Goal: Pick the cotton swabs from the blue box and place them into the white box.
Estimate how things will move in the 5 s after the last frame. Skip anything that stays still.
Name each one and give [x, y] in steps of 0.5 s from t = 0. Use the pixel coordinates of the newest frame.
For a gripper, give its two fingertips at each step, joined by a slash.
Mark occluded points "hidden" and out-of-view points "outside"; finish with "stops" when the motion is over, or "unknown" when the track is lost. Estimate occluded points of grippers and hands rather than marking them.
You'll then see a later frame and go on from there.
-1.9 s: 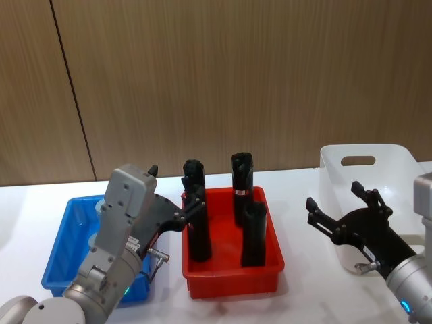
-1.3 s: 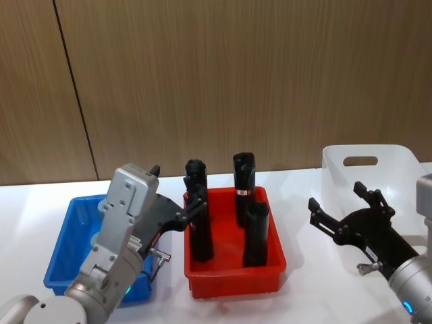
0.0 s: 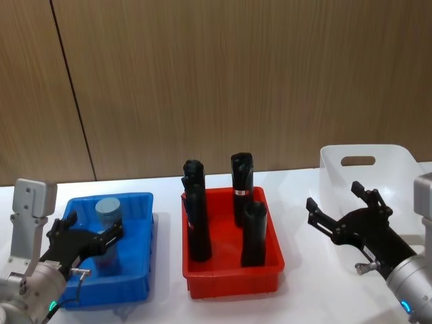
cotton swab jar with blue lid: [105, 253] [105, 253] [105, 253] [105, 253] [105, 253] [106, 251] [104, 242] [107, 217] [124, 196] [148, 190] [173, 196]
robot's left gripper: [76, 220]/[118, 225] [72, 240]/[112, 241] [78, 245]/[115, 245] [78, 248]/[114, 248] [84, 246]/[116, 247] [94, 245]/[117, 246] [90, 233]/[115, 236] [91, 205]/[117, 212] [108, 184]/[133, 196] [133, 175]/[154, 192] [162, 181]/[178, 202]

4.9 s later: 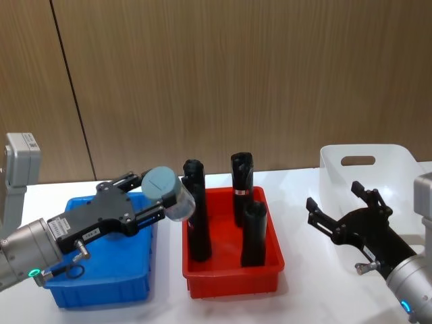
cotton swab jar with blue lid: [169, 194] [192, 207] [193, 212] stops
robot's left gripper: [156, 179]/[173, 199] [179, 189]/[192, 213] [180, 193]/[192, 216] stops
robot's right gripper: [310, 199]/[354, 184] [310, 199]/[354, 184] [310, 200]/[353, 184] [301, 205]/[342, 184] [283, 217]/[319, 188] [261, 236]/[288, 198] [234, 250]/[254, 207] [224, 243]/[242, 199] [215, 243]/[232, 199] [203, 248]/[219, 203] [191, 246]/[207, 201]

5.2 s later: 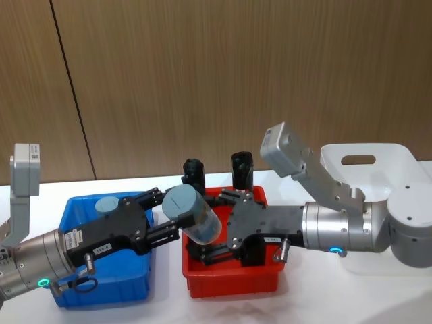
cotton swab jar with blue lid: [192, 214] [190, 215] [185, 216] [210, 203] [235, 191] [261, 178] [300, 169] [340, 160] [367, 173] [376, 220] [380, 238]
robot's left gripper: [179, 195]/[191, 218] [179, 195]/[191, 218] [178, 193]/[192, 220] [175, 191]/[193, 224] [175, 191]/[193, 224] [175, 191]/[193, 224] [175, 191]/[193, 224] [175, 191]/[193, 224] [175, 191]/[193, 224] [175, 191]/[193, 224] [179, 192]/[200, 223]
robot's right gripper: [188, 246]/[203, 200] [183, 242]/[196, 204] [181, 237]/[191, 208] [184, 235]/[194, 206] [209, 218]/[221, 192] [253, 191]/[268, 171] [299, 169]/[317, 154] [338, 161]/[358, 151] [357, 168]/[383, 158] [357, 172]/[391, 159] [350, 176]/[384, 162]

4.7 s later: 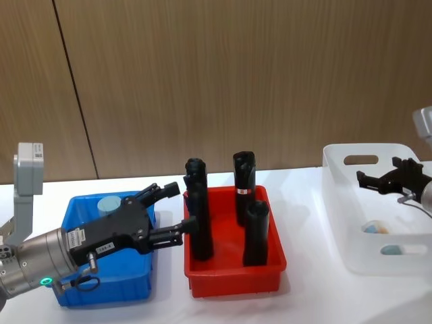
robot's left gripper: [176, 191]/[193, 224] [181, 192]/[204, 223] [182, 192]/[211, 220] [179, 189]/[213, 215] [173, 184]/[211, 208] [162, 177]/[204, 198] [156, 173]/[200, 193] stops
robot's right gripper: [357, 173]/[390, 159] [343, 180]/[378, 165] [329, 187]/[365, 171] [318, 194]/[356, 178] [312, 198]/[353, 182] [310, 199]/[354, 184] [310, 199]/[354, 184] [305, 203]/[348, 187] [288, 218]/[326, 198] [267, 229]/[301, 208] [251, 233]/[282, 213]

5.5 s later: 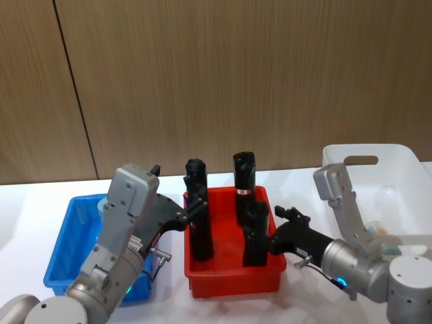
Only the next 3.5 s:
black garbage bag roll: [254, 235] [254, 234] [253, 232] [252, 218] [275, 177] [326, 138] [371, 129] [389, 181]
robot's right gripper: [243, 228]/[273, 208] [240, 220]/[265, 205] [243, 213]/[257, 204] [244, 194]/[256, 186] [267, 148]/[280, 141] [319, 109]/[334, 103] [368, 103]/[384, 98] [379, 117]/[405, 109]

